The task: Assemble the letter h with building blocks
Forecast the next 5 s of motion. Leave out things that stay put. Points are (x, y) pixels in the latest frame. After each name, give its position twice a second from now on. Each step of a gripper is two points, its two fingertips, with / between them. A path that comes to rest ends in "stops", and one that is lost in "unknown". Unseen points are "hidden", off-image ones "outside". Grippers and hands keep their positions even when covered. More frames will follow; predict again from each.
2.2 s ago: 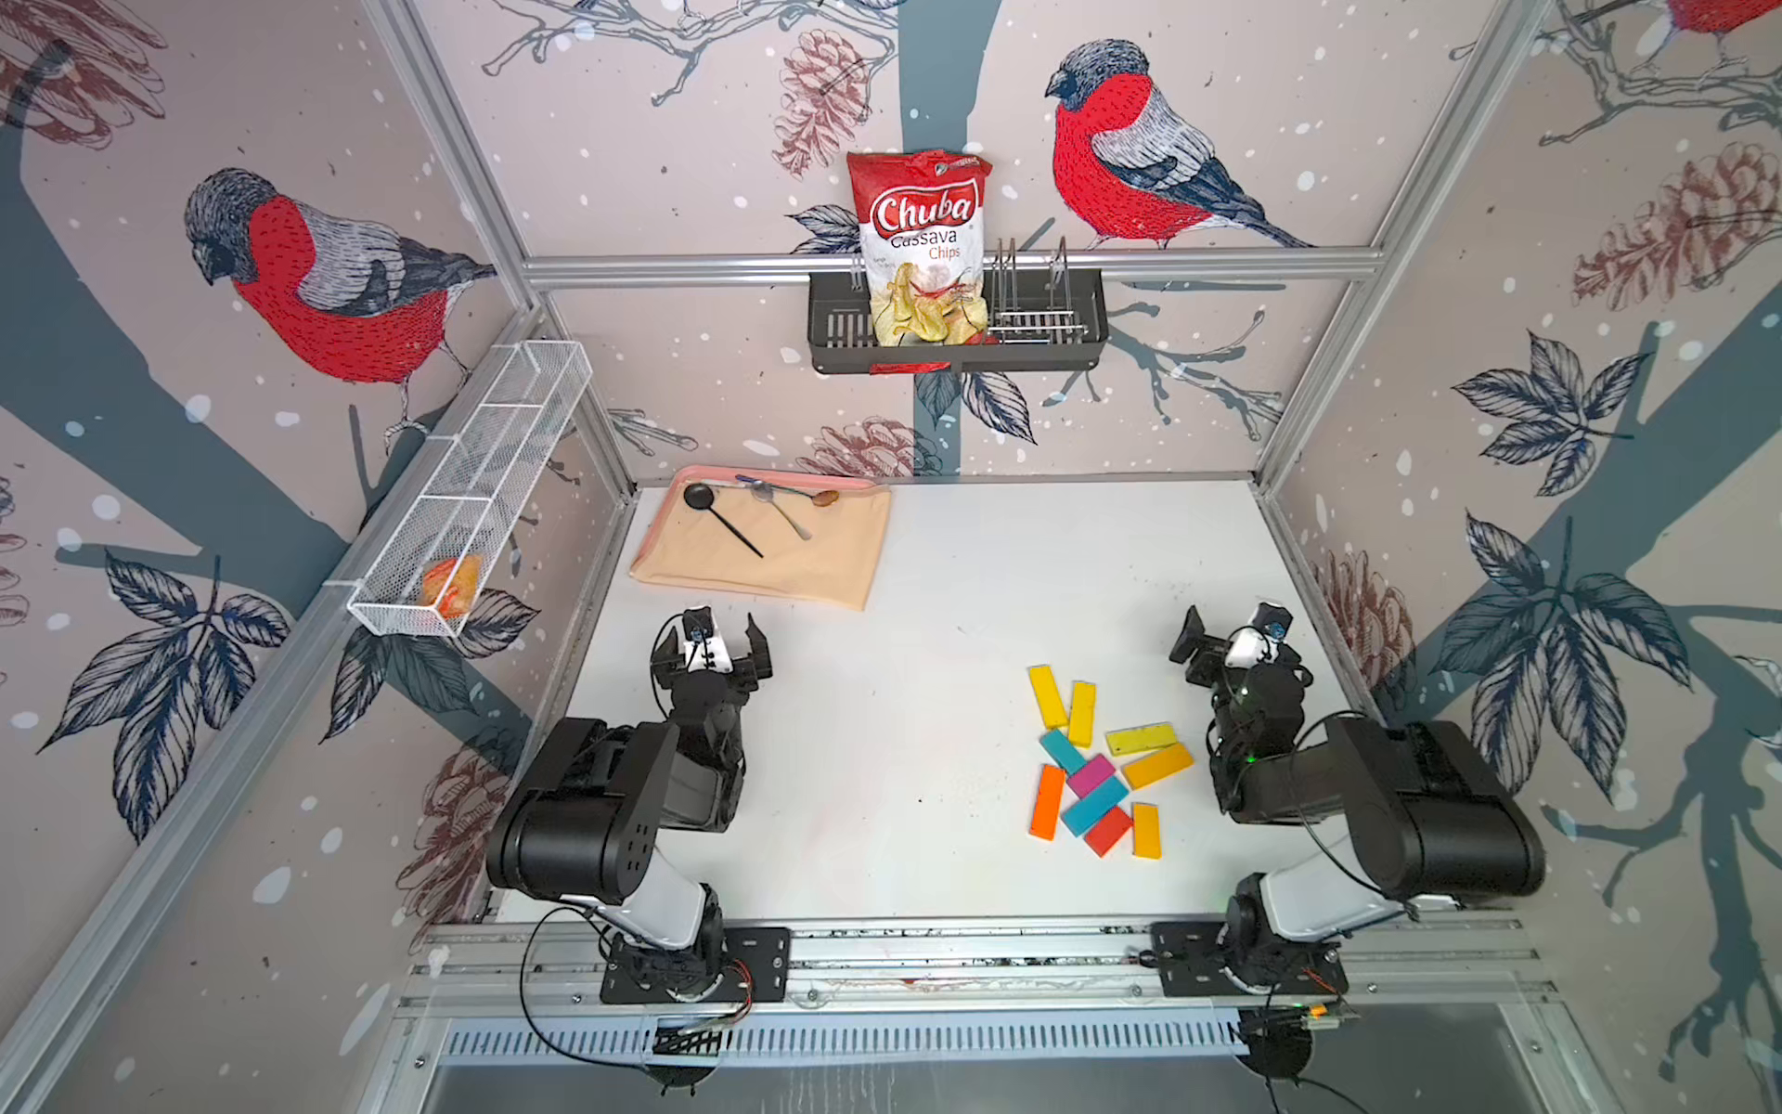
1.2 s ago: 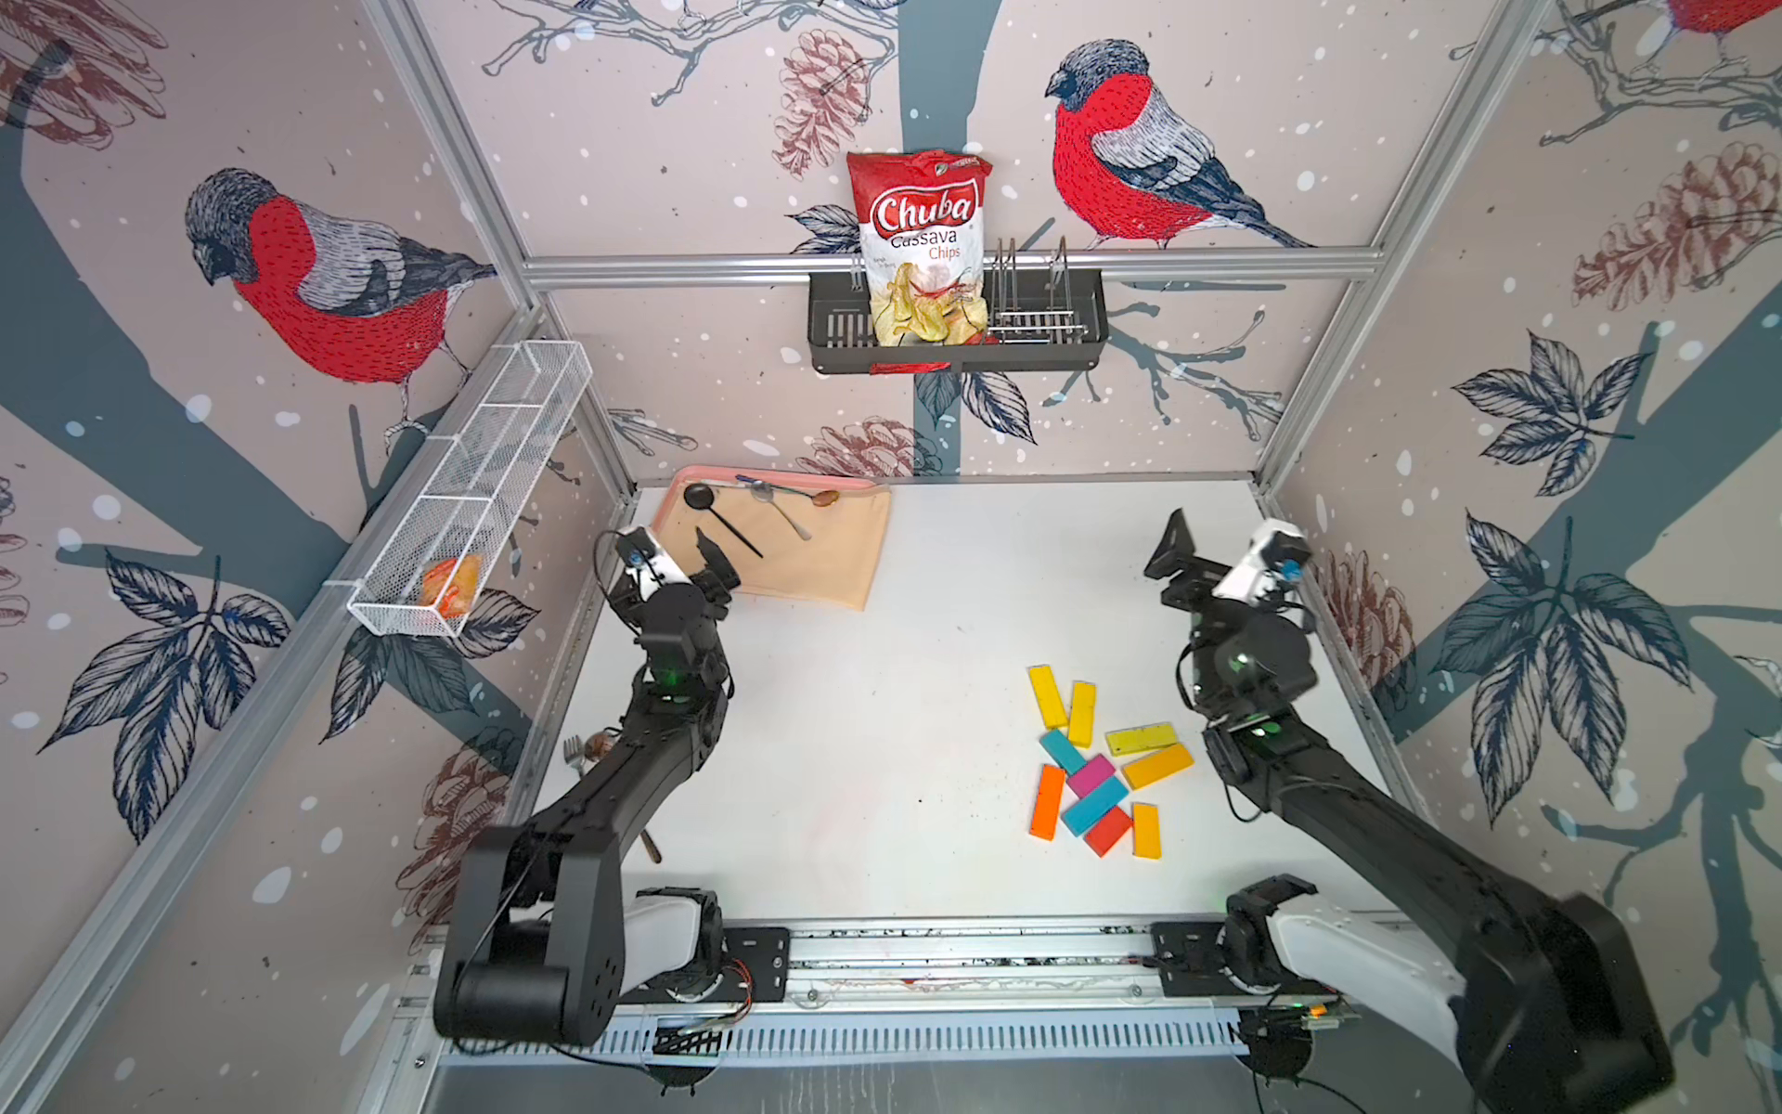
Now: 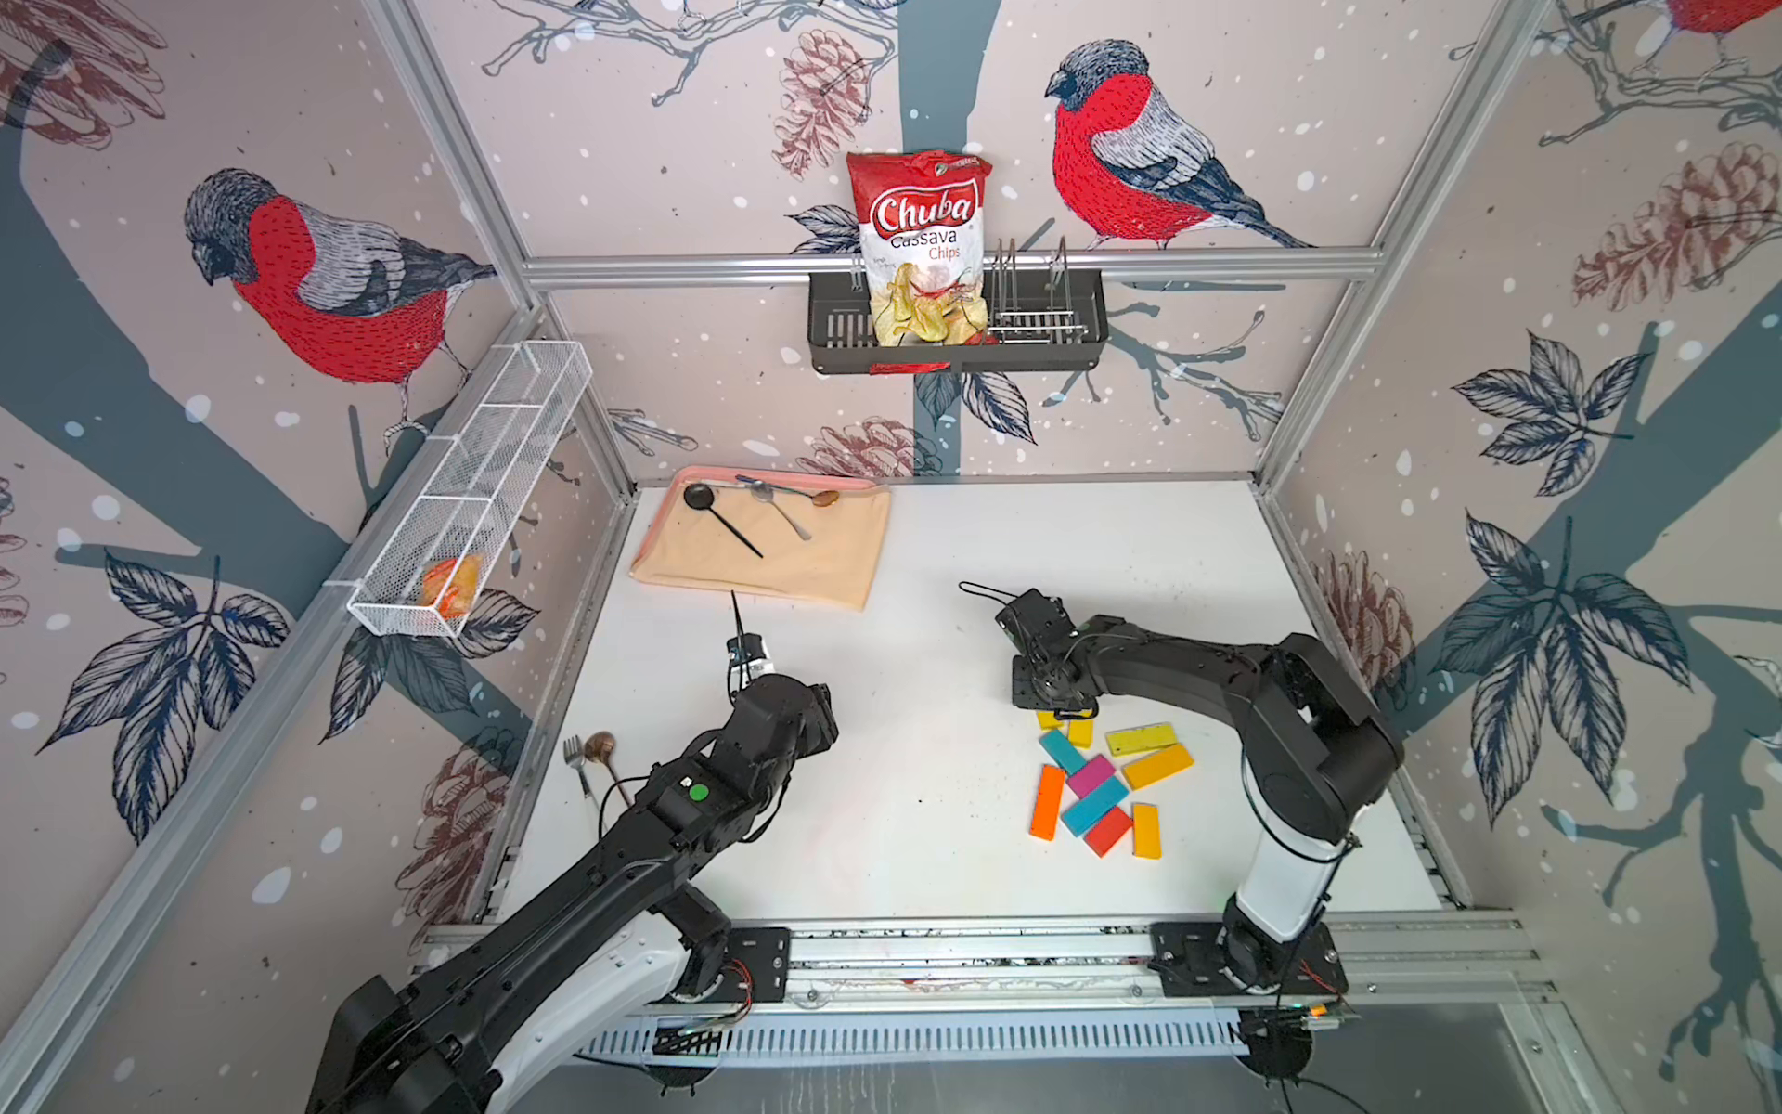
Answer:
long yellow block: (1044, 699) (978, 675) (930, 666) (906, 666) stops
robot's right gripper: (1026, 692)/(1052, 693) (949, 665)/(966, 664) (921, 657)/(937, 657) (891, 660)/(908, 660) (865, 662)/(911, 663) (873, 665)/(913, 667) (887, 669)/(908, 670) (874, 665)/(917, 668) (961, 651)/(1013, 656) (1080, 736)/(1125, 749) (1050, 751)/(1086, 756)

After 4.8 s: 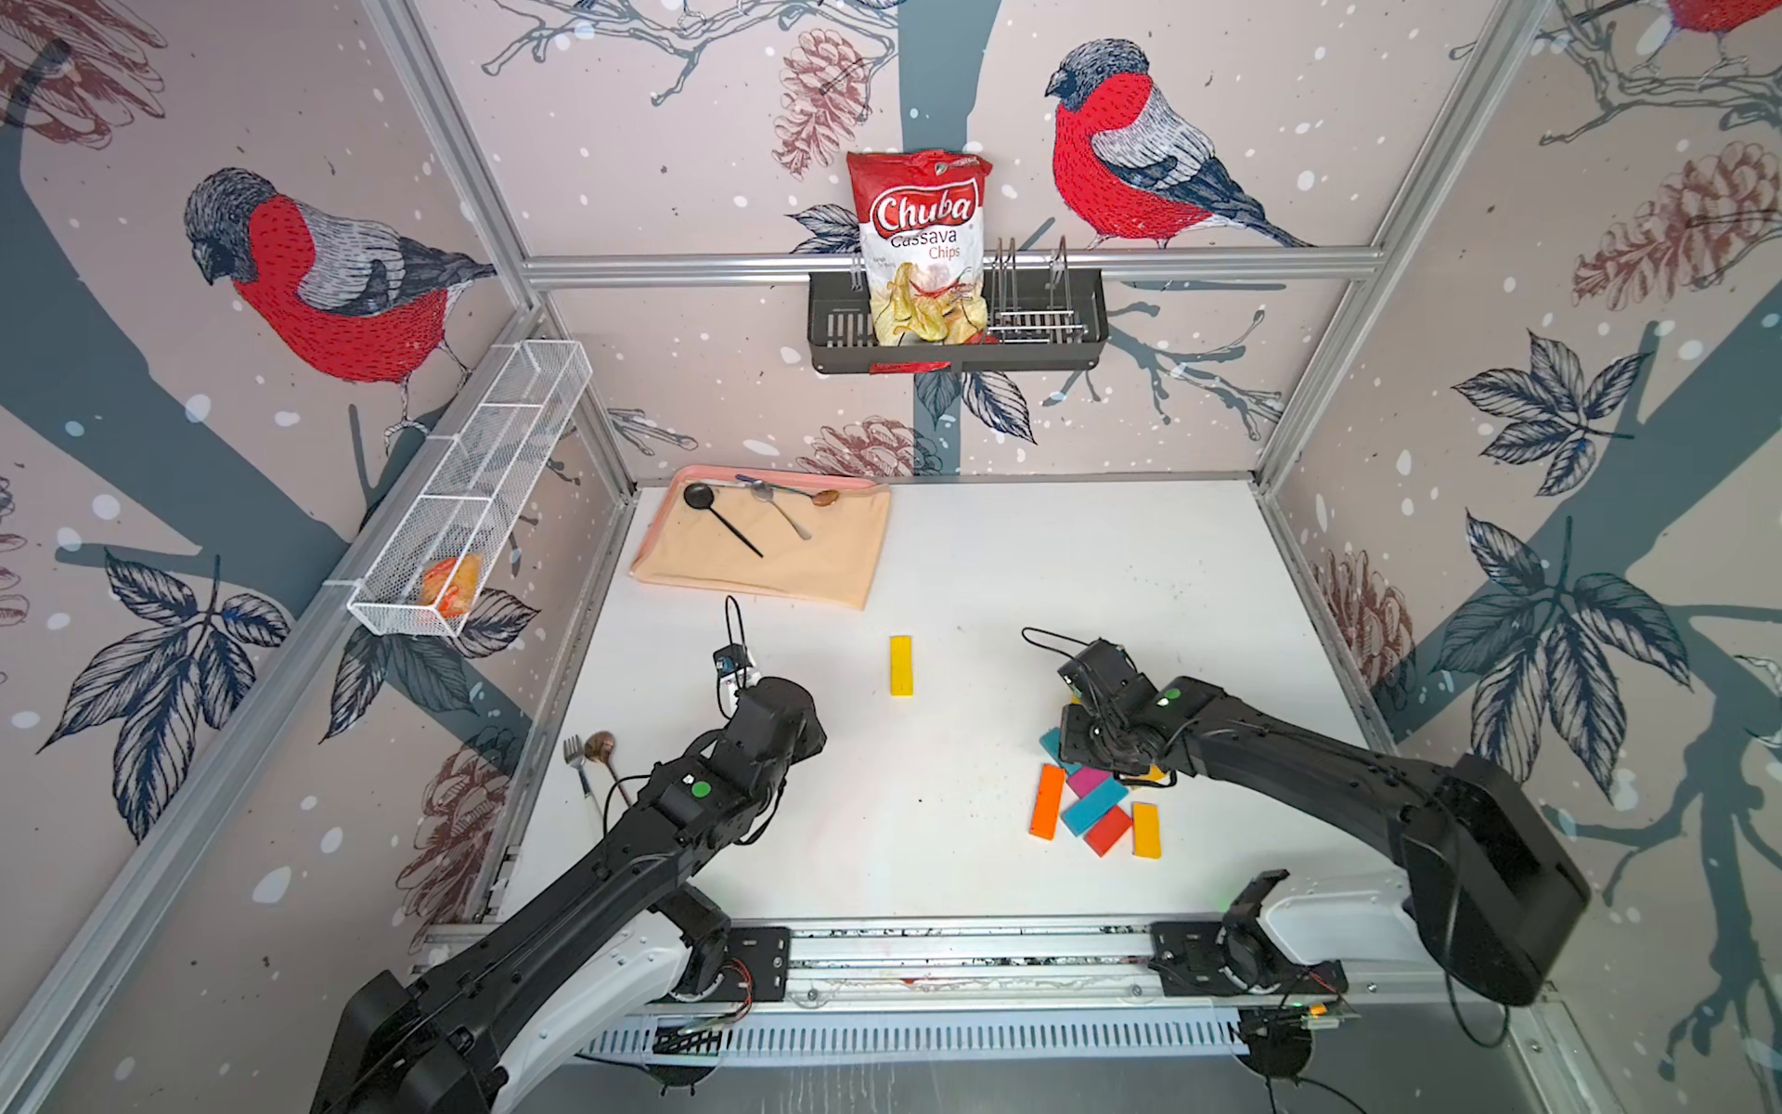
short teal block: (1061, 752) hidden hidden hidden hidden hidden hidden hidden hidden (913, 705) (913, 705)
robot's right gripper: (1061, 741)/(1098, 749) (1051, 747)/(1078, 750) (972, 728)/(992, 725) (915, 753)/(963, 740) (959, 743)/(1013, 737) (920, 744)/(966, 741) (894, 718)/(933, 719) (891, 709)/(929, 710) (879, 708)/(933, 708) (969, 703)/(1028, 710) (1130, 804)/(1172, 824)

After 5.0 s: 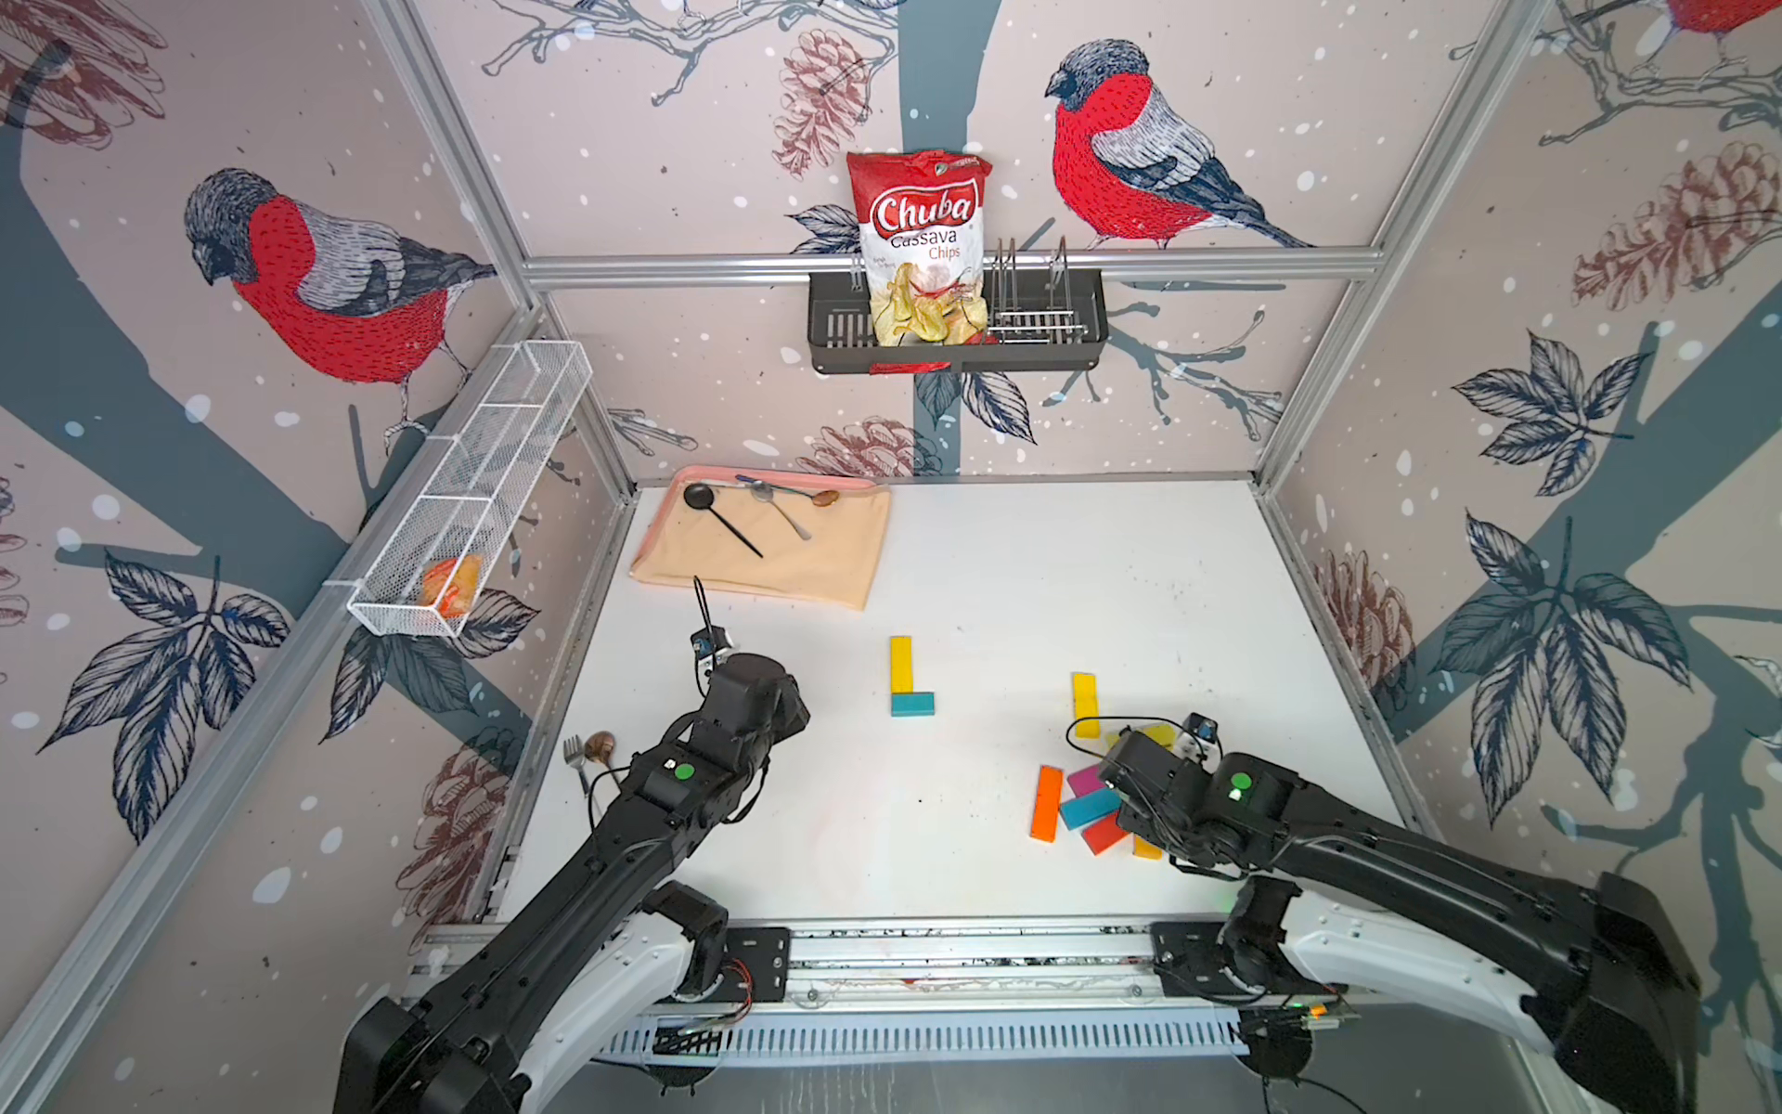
short amber block: (1147, 830) (1147, 830) hidden hidden hidden (991, 724) hidden hidden hidden (966, 705) (966, 705)
robot's right gripper: (1130, 804)/(1172, 824) (1138, 824)/(1173, 843) (1145, 809)/(1166, 821) (997, 736)/(1017, 738) (967, 758)/(1018, 755) (991, 727)/(1049, 732) (970, 728)/(1027, 727) (977, 720)/(1011, 721) (948, 702)/(985, 702) (945, 685)/(998, 688) (942, 687)/(994, 695)

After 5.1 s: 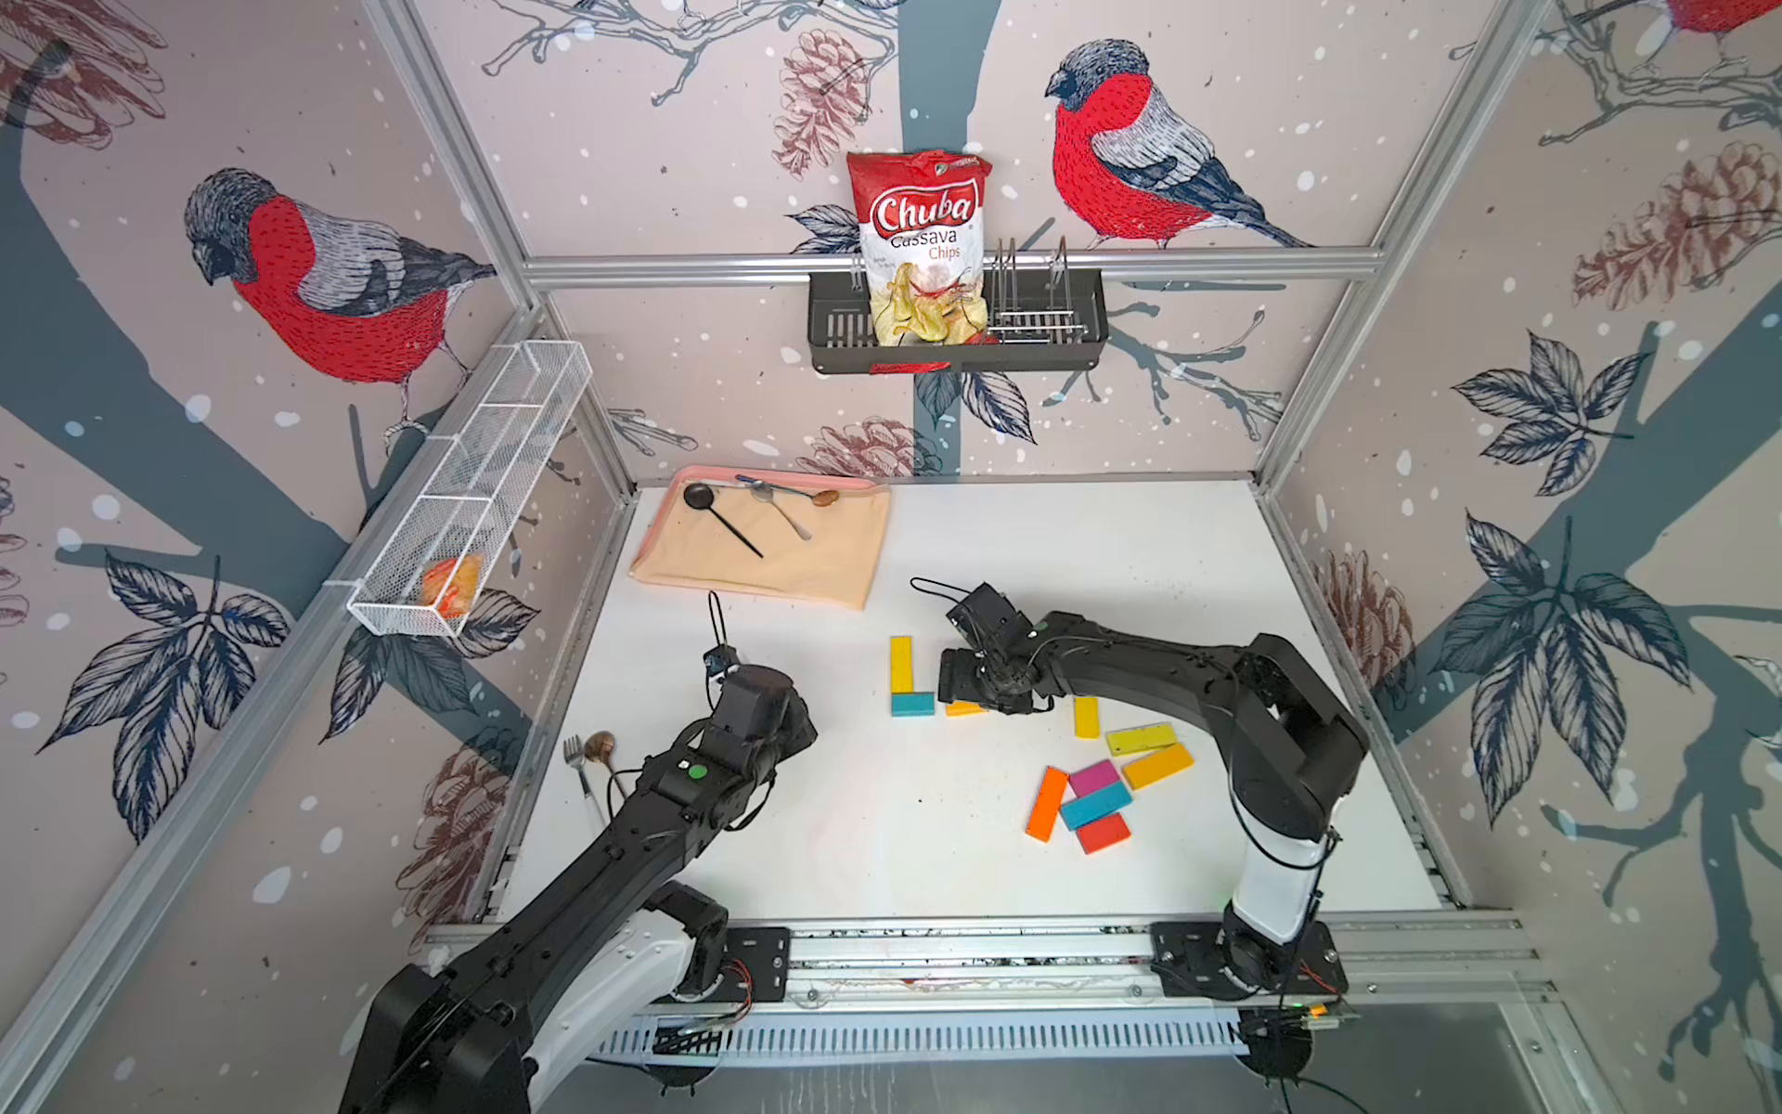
long yellow block: (1086, 705) (1086, 705) (1086, 705) (1086, 705) (1086, 705) (1083, 704) (1048, 710) (928, 761) (902, 763) stops
robot's left gripper: (768, 723)/(802, 705) (770, 723)/(804, 706) (771, 723)/(805, 707) (772, 724)/(806, 707) (775, 725)/(808, 709) (780, 721)/(812, 705) (777, 715)/(810, 699) (760, 720)/(793, 702) (767, 732)/(806, 712) (866, 762)/(900, 756) (883, 764)/(923, 761)
robot's right gripper: (940, 687)/(992, 695) (932, 694)/(983, 702) (926, 694)/(977, 702) (923, 687)/(974, 695) (1005, 671)/(1057, 684) (1068, 703)/(1106, 713) (1041, 692)/(1061, 694) (914, 757)/(934, 756) (875, 733)/(938, 735) (1000, 671)/(1074, 691) (1070, 681)/(1122, 710)

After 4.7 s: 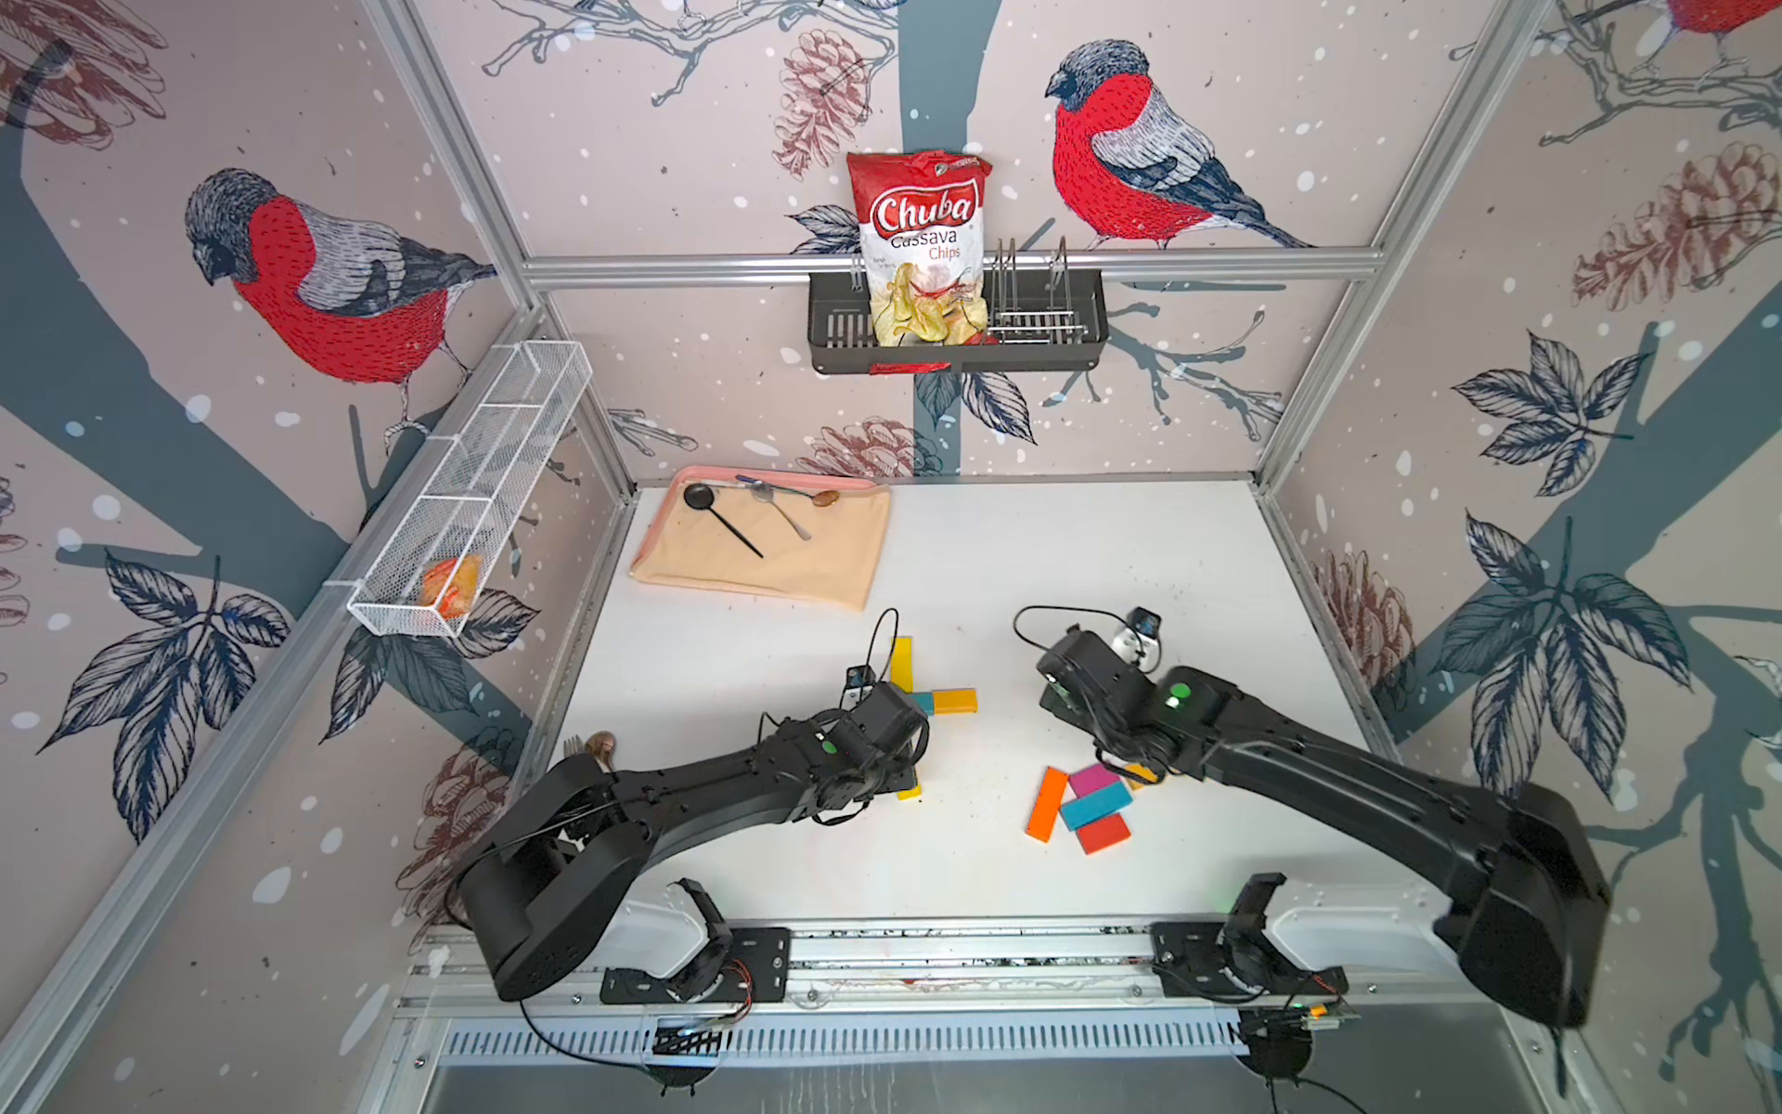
robot's left gripper: (874, 763)/(909, 758) (898, 758)/(918, 757) (908, 749)/(921, 748) (887, 756)/(901, 755) (891, 750)/(905, 749) (895, 749)/(909, 748) (895, 749)/(911, 747) (880, 746)/(916, 741) (825, 711)/(850, 703) (799, 690)/(824, 681) (797, 703)/(821, 695)
robot's right gripper: (1057, 679)/(1114, 707) (1069, 683)/(1120, 710) (1069, 681)/(1119, 708) (1071, 681)/(1121, 708) (1071, 682)/(1122, 708) (1073, 684)/(1123, 710) (1073, 685)/(1124, 711) (1072, 686)/(1124, 713) (1021, 759)/(1074, 776) (1016, 784)/(1060, 800) (997, 772)/(1018, 776)

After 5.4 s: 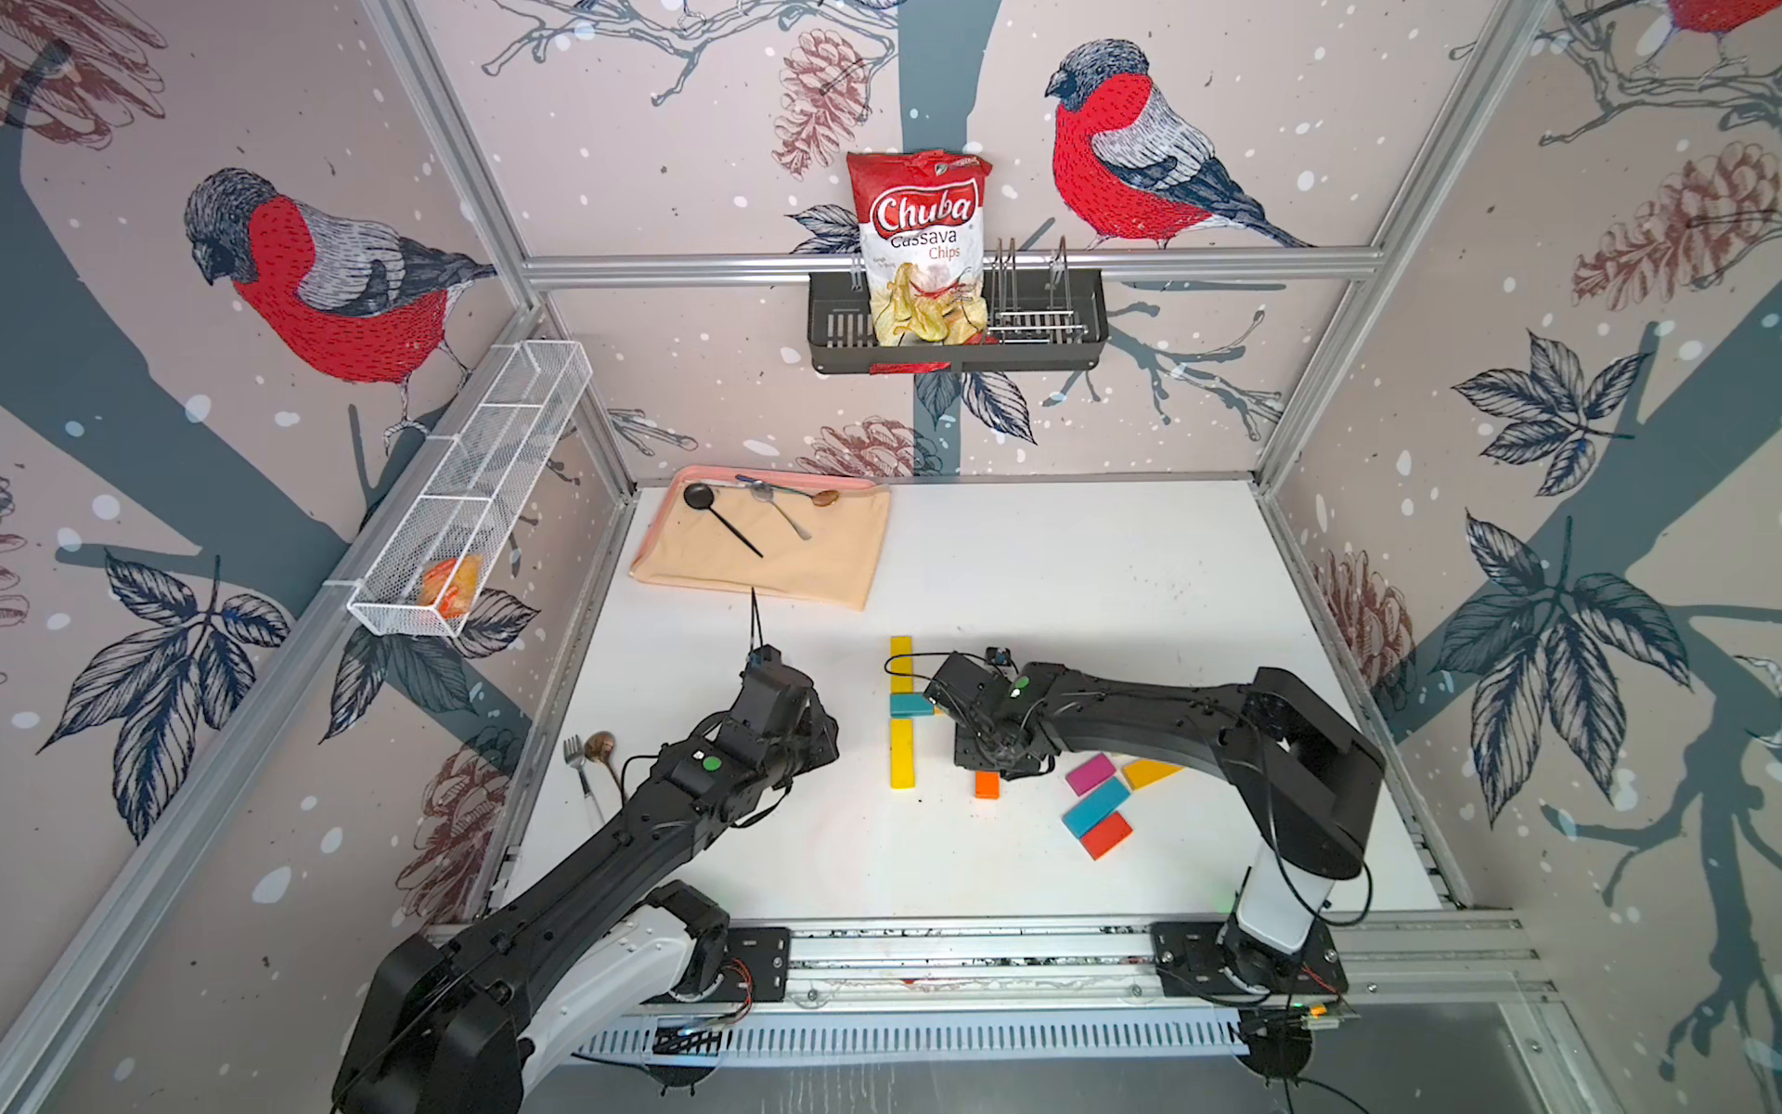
robot's left gripper: (814, 734)/(834, 727) (816, 751)/(837, 744) (816, 752)/(836, 745) (815, 753)/(837, 745) (817, 749)/(839, 742) (841, 789)/(878, 781) (860, 810)/(896, 804) (862, 805)/(894, 804) (896, 807)/(896, 807) stops
robot's right gripper: (974, 751)/(994, 753) (965, 748)/(985, 748) (961, 739)/(981, 739) (959, 736)/(979, 736) (951, 733)/(982, 733) (937, 727)/(988, 727) (960, 701)/(1013, 706) (987, 694)/(1038, 703) (997, 688)/(1046, 699) stops

